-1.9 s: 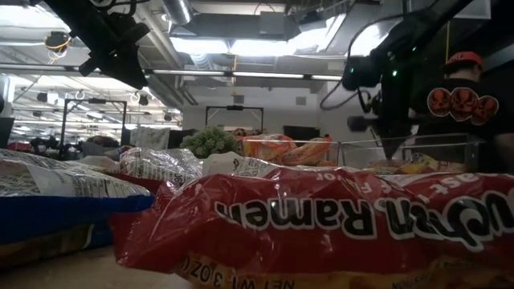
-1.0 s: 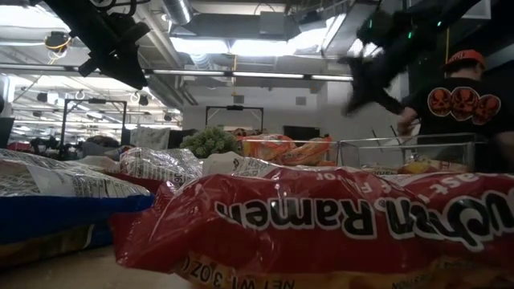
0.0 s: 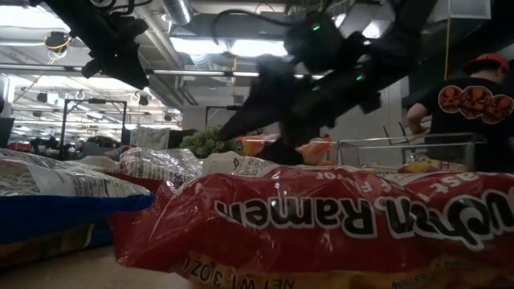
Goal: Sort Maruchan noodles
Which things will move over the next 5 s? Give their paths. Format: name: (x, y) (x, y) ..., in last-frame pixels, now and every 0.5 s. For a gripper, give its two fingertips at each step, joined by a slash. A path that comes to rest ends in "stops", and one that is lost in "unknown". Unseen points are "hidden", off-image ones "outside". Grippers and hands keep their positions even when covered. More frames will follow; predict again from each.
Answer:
red ramen packet: (159, 172) (155, 172) (220, 138) (284, 104) (346, 106) (396, 111) (398, 129) (393, 142) (388, 154) (385, 162) (385, 162)
robot's right gripper: (219, 138)/(234, 174) (159, 165)/(172, 195) (181, 162)/(182, 164) (266, 95)/(266, 95) (353, 74)/(353, 74) (381, 106)/(381, 105) (384, 129)/(383, 125) (378, 146)/(377, 138) (352, 141)/(354, 132) (296, 82)/(298, 104) (355, 87)/(366, 135)

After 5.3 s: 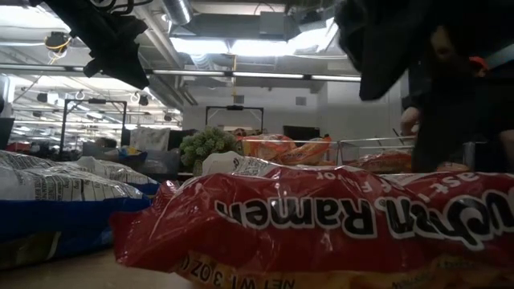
red ramen packet: (328, 226) (340, 217) (353, 207) (365, 197) (383, 167) (400, 136) (415, 112) (416, 115) (417, 119) (420, 124) (430, 131)
robot's right gripper: (363, 101)/(412, 168) (325, 173)/(404, 255) (374, 244)/(391, 260) (382, 178)/(382, 178) (397, 82)/(397, 82) (415, 73)/(415, 73) (424, 87)/(424, 87) (421, 75)/(421, 75) (418, 89)/(418, 89) (407, 100)/(407, 100) (431, 117)/(431, 117)

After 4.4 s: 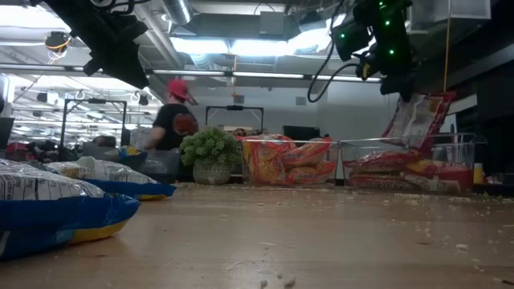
red ramen packet: (418, 122) (428, 130) (438, 137) (442, 146) (439, 153) stops
blue ramen packet: (108, 179) (108, 179) (108, 179) (108, 179) (108, 179) (108, 179) (108, 180) (104, 180) (122, 180) (137, 179) (139, 178)
robot's right gripper: (408, 100)/(408, 100) (422, 112)/(422, 112) (430, 119)/(430, 119) (417, 130)/(416, 129) (304, 103)/(310, 113) (203, 119)/(205, 124) (102, 136)/(110, 121) (82, 213)/(85, 172) (116, 199)/(119, 184) (121, 158)/(121, 158) (212, 115)/(213, 116)

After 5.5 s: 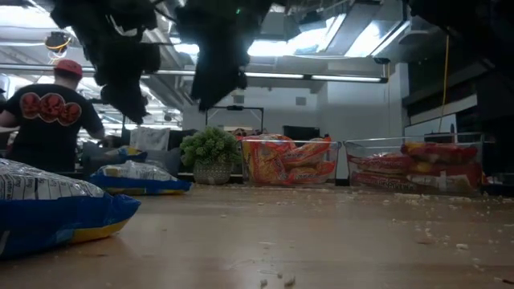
blue ramen packet: (139, 178) (140, 178) (144, 177) (146, 176) (140, 177) (139, 159) (138, 136) (152, 117) (143, 157) (135, 164) (135, 164)
robot's left gripper: (142, 124)/(144, 117) (118, 160)/(122, 154) (102, 187)/(108, 180) (94, 197)/(101, 188) (99, 195)/(106, 187) (104, 184)/(113, 173) (112, 130)/(122, 115) (125, 119)/(136, 109) (121, 113)/(131, 112) (129, 110)/(137, 106) (123, 111)/(131, 106)
robot's right gripper: (197, 102)/(204, 112) (175, 155)/(189, 167) (158, 146)/(175, 157) (169, 155)/(187, 166) (148, 167)/(166, 185) (154, 174)/(155, 175) (155, 133)/(155, 133) (161, 98)/(161, 98) (167, 96)/(167, 96) (154, 97)/(158, 102) (140, 141)/(163, 147)

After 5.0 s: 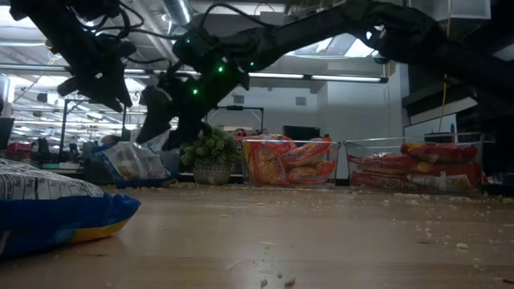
blue ramen packet: (135, 164) (127, 166) (119, 169) (113, 171) (112, 171) (104, 165) (93, 137) (102, 119) (139, 116) (145, 137) (150, 145)
robot's left gripper: (123, 111)/(131, 106) (122, 111)/(131, 106) (121, 107)/(129, 102) (119, 90)/(126, 83) (95, 104)/(103, 96) (96, 105)/(104, 98) (94, 107)/(102, 100) (89, 109)/(97, 103) stops
robot's right gripper: (140, 141)/(163, 147) (134, 165)/(154, 175) (135, 164)/(135, 164) (139, 101)/(139, 101) (134, 141)/(156, 155) (124, 176)/(146, 190) (124, 176)/(125, 177) (137, 116)/(138, 117) (162, 115)/(163, 115) (165, 116)/(169, 121) (166, 110)/(175, 120)

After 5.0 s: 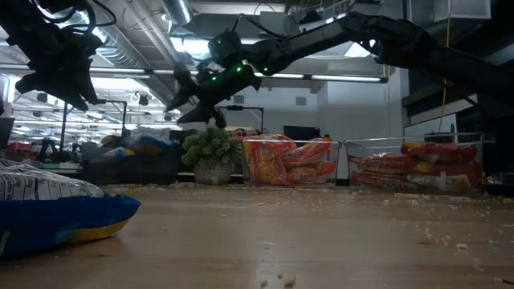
blue ramen packet: (55, 209) (55, 209) (55, 209) (55, 209) (70, 199) (134, 187) (170, 183) stops
robot's left gripper: (88, 110)/(97, 105) (88, 110)/(96, 103) (88, 108)/(95, 100) (88, 107)/(94, 100) (87, 106)/(92, 98) (87, 106)/(92, 98) (86, 106)/(93, 98) (89, 103)/(95, 94) (103, 106)/(109, 96) (111, 131)/(117, 118) (114, 154)/(122, 141)
robot's right gripper: (166, 110)/(175, 120) (147, 113)/(155, 122) (176, 85)/(171, 105) outside outside (137, 173)/(148, 164) (251, 107)/(260, 108) (269, 119)/(282, 128) (193, 137)/(213, 160) (194, 152)/(223, 175) (183, 167)/(212, 192)

